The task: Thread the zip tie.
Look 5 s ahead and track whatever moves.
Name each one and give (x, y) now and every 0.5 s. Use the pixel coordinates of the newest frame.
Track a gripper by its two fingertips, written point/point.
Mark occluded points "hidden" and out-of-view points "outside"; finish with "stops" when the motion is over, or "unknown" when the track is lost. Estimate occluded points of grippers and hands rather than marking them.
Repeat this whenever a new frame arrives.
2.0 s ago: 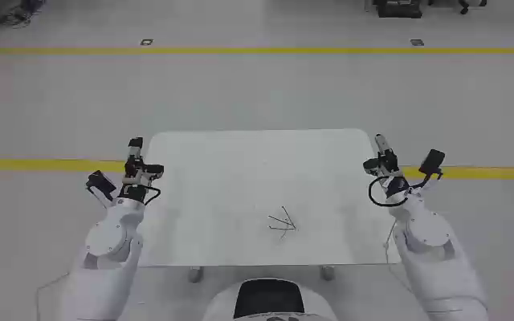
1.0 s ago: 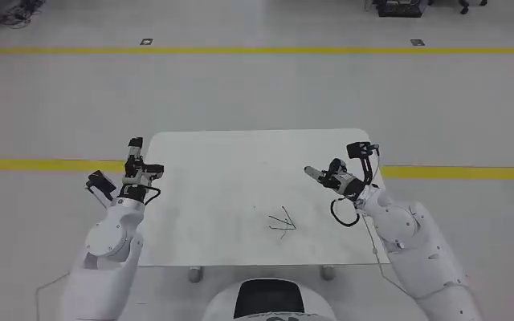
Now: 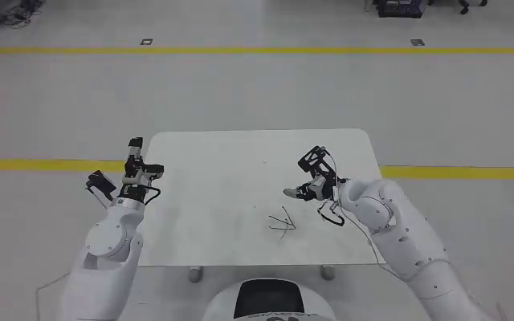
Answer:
robot's right gripper: (284, 193)/(313, 168) (283, 194)/(312, 168) (276, 216)/(298, 183) (276, 218)/(297, 185) (273, 225)/(293, 192) (273, 232)/(292, 199) (272, 236)/(291, 202) (270, 240)/(288, 206) (271, 240)/(289, 207) (274, 231)/(283, 214) (275, 228)/(283, 214)

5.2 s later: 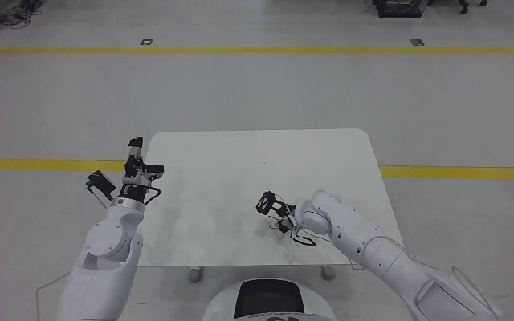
black zip tie: (281, 221) (281, 221) (281, 221) (280, 221) (279, 220) (282, 214) (284, 210) (285, 207) (284, 203) (284, 200) (285, 196)
robot's left gripper: (156, 168)/(137, 140) (156, 168)/(137, 140) (156, 168)/(137, 140) (156, 168)/(137, 140) (156, 168)/(137, 140) (156, 168)/(137, 140) (156, 168)/(137, 140) (156, 168)/(137, 140) (156, 168)/(137, 140) (156, 168)/(137, 140) (171, 173)/(166, 151)
robot's right gripper: (276, 227)/(282, 215) (276, 225)/(281, 216) (277, 224)/(280, 217) (278, 221)/(279, 219) (276, 219)/(276, 218) (280, 213)/(280, 213) (284, 209)/(284, 209) (282, 203)/(282, 203) (283, 198)/(283, 198) (283, 198)/(283, 198) (284, 194)/(285, 194)

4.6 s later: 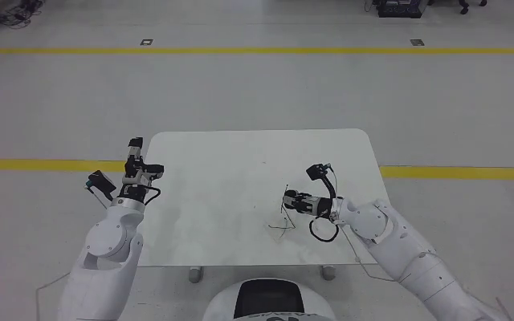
black zip tie: (284, 199) (285, 196) (288, 192) (290, 189) (291, 188) (291, 189) (292, 188) (293, 187) stops
robot's left gripper: (156, 168)/(137, 140) (180, 178)/(175, 155) (195, 178)/(197, 161) (214, 187)/(222, 174) (231, 184)/(252, 185) (237, 187)/(260, 188) (253, 187)/(283, 200) (251, 186)/(285, 205) (252, 186)/(288, 210) (248, 179)/(285, 210) (254, 179)/(288, 215)
robot's right gripper: (283, 198)/(283, 198) (285, 193)/(285, 193) (286, 190)/(286, 190) (289, 188)/(289, 188) (291, 187)/(291, 188) (291, 188)/(291, 188) (293, 186)/(293, 186) stops

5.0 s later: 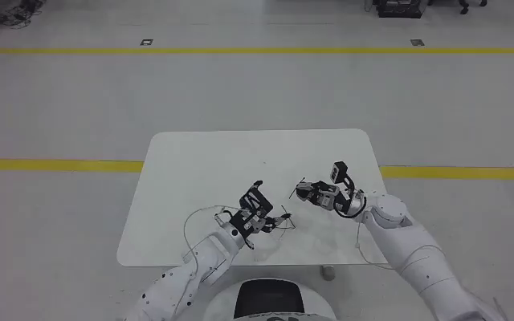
robot's left gripper: (254, 179)/(288, 215) (255, 176)/(285, 212) (259, 174)/(283, 212) (268, 172)/(285, 213) (273, 171)/(283, 213) (278, 171)/(285, 214) (279, 170)/(284, 214) (280, 171)/(285, 212) (286, 183)/(288, 200) (289, 191)/(289, 196) (290, 196)/(290, 196)
robot's right gripper: (296, 186)/(296, 187) (296, 187)/(296, 187) (293, 191)/(293, 191) stops

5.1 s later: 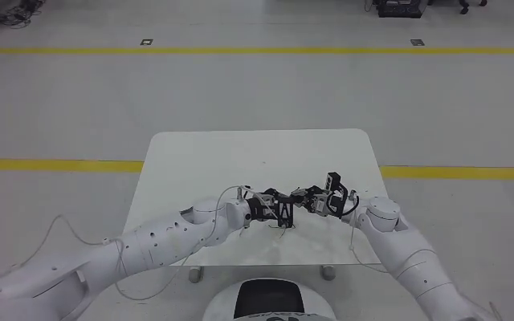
black zip tie: (292, 195) (291, 195) (287, 192) (281, 187) (279, 185) (279, 183) (279, 181) (283, 190) (282, 201) stops
robot's left gripper: (291, 196)/(291, 197) (290, 196)/(290, 196) (286, 193)/(286, 193) (277, 185)/(278, 185) (274, 181)/(274, 181) (273, 176)/(273, 176) (270, 178)/(271, 178) (273, 185)/(274, 185) (269, 194)/(269, 194) stops
robot's right gripper: (291, 193)/(291, 194) (291, 193)/(291, 193) (294, 181)/(291, 203) (304, 174)/(299, 209) (304, 174)/(299, 209) (304, 174)/(299, 209) (304, 174)/(299, 209) (304, 174)/(299, 209) (304, 174)/(299, 209) (304, 174)/(299, 209) (308, 186)/(302, 213)

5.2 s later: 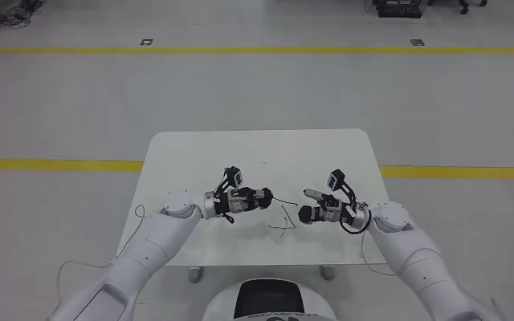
robot's right gripper: (306, 191)/(300, 216) (305, 191)/(298, 216) (308, 202)/(300, 221) (314, 196)/(302, 216) (312, 195)/(300, 217) (305, 199)/(297, 214) (301, 202)/(297, 211) (299, 207)/(298, 212) stops

